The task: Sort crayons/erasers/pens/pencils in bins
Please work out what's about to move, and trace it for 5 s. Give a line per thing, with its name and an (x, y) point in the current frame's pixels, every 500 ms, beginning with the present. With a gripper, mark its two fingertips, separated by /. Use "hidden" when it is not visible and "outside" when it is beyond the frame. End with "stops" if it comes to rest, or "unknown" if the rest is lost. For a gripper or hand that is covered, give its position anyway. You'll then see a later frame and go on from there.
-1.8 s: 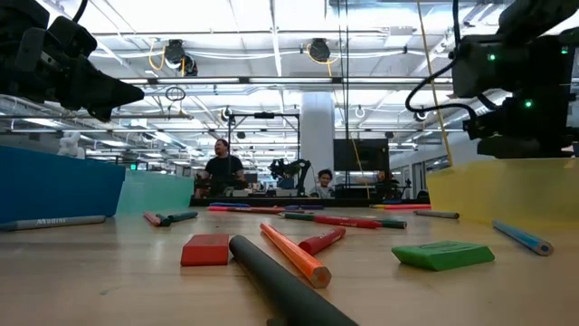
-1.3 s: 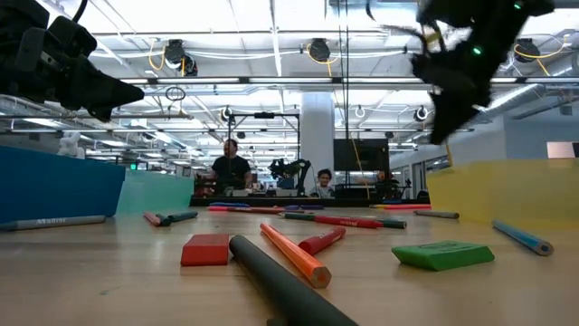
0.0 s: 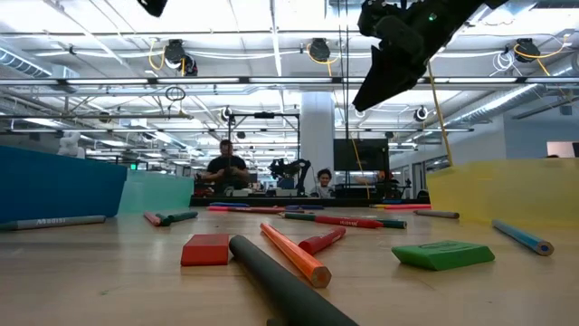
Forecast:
blue bin: (56, 185) (58, 185) (60, 185) (61, 186) (61, 186) (61, 186) (61, 186) (60, 157) (64, 187) stops
gray crayon: (52, 223) (52, 223) (51, 223) (51, 223) (51, 223) (51, 223) (51, 223) (52, 223) (112, 223) (137, 223) (136, 223)
robot's right gripper: (354, 106)/(358, 109) (364, 114)/(366, 115) (362, 106)/(360, 107) (294, 68)/(296, 75) outside/(290, 16) outside outside/(280, 0) outside/(285, 6) outside/(289, 12) outside/(291, 15) (322, 23)/(314, 39)

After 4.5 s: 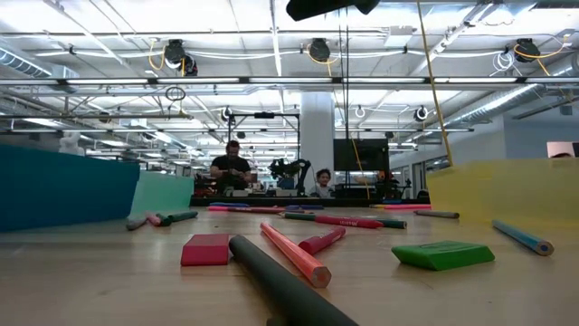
black pen: hidden hidden (179, 43) (269, 34) (305, 37) (322, 43) (339, 49) (478, 107) hidden hidden hidden
robot's left gripper: outside outside (176, 39)/(172, 36) outside outside outside outside (241, 30)/(243, 16) (240, 32)/(243, 17) (234, 20)/(238, 6) (231, 22)/(234, 8)
robot's right gripper: outside/(291, 15) (322, 23)/(314, 39) (389, 61)/(377, 67) (358, 10)/(351, 26) outside outside outside (445, 100)/(447, 100) (493, 179)/(496, 177) (425, 141)/(434, 141) (412, 191)/(416, 186)

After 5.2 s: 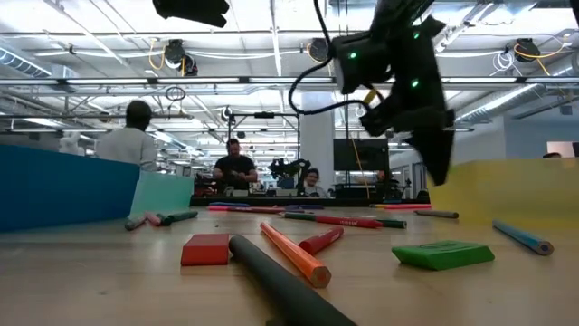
brown crayon: (437, 214) (437, 214) (437, 214) (437, 214) (425, 204) (384, 166) hidden hidden hidden hidden hidden
robot's left gripper: (227, 26)/(229, 13) (226, 28)/(227, 16) (223, 29)/(224, 17) (222, 31)/(223, 19) (219, 34)/(221, 23) (217, 28)/(218, 14) (226, 17)/(228, 1) (244, 20)/(250, 2) (246, 19)/outside (236, 12)/outside (215, 21)/(210, 3)
robot's right gripper: (451, 180)/(452, 176) (437, 182)/(440, 178) (416, 204)/(422, 199) (430, 219)/(433, 215) (421, 213)/(421, 212) (371, 137)/(372, 138) outside outside outside outside/(545, 15) (343, 117)/(325, 121)

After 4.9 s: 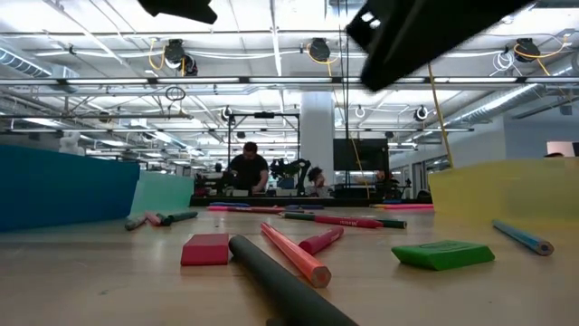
red crayon: (322, 241) (322, 241) (322, 239) (354, 213) hidden hidden hidden hidden hidden hidden hidden
orange pencil: (296, 255) (296, 255) (282, 254) (272, 253) stops
robot's left gripper: (217, 22)/(212, 3) (214, 23)/(209, 4) (213, 26)/(209, 6) (221, 14)/outside outside outside outside outside outside (216, 3)/outside (215, 3)/outside
robot's right gripper: (375, 81)/(357, 92) (316, 209)/(287, 202) (354, 257)/(334, 250) (359, 258)/(356, 257) outside outside outside (361, 162)/(357, 167) (345, 212)/(352, 204) (351, 232)/(362, 226) (349, 238)/(354, 235)

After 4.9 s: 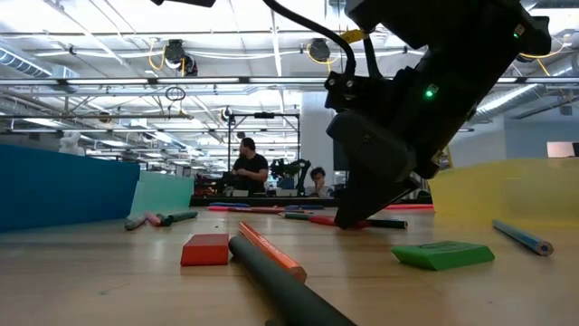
red crayon: (339, 222) (327, 222) hidden hidden hidden hidden hidden hidden hidden hidden hidden
robot's left gripper: (215, 3)/outside (215, 3)/outside (216, 3)/outside (214, 6)/outside (229, 21)/(228, 2) (241, 9)/outside outside outside outside outside outside
robot's right gripper: (348, 238)/(355, 234) (349, 235)/(351, 234) (347, 105)/(347, 106) outside outside outside outside outside outside/(350, 21) outside/(363, 12) outside/(358, 6)

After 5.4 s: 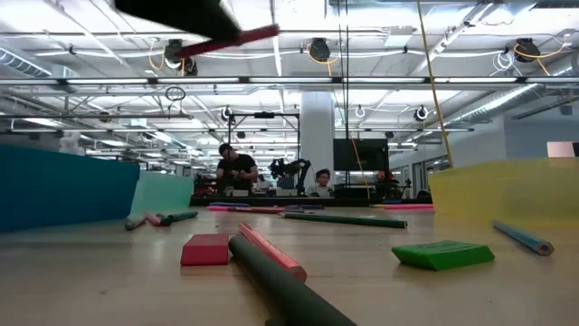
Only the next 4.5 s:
red crayon: (228, 42) (298, 27) (296, 12) hidden hidden hidden hidden (267, 4) hidden hidden
robot's left gripper: (246, 47)/(243, 46) (310, 24)/(309, 21) (317, 4)/outside outside outside outside outside outside (234, 49)/(221, 21) (234, 37)/(223, 15)
robot's right gripper: outside (347, 3)/outside (336, 9)/outside outside outside outside outside outside outside outside

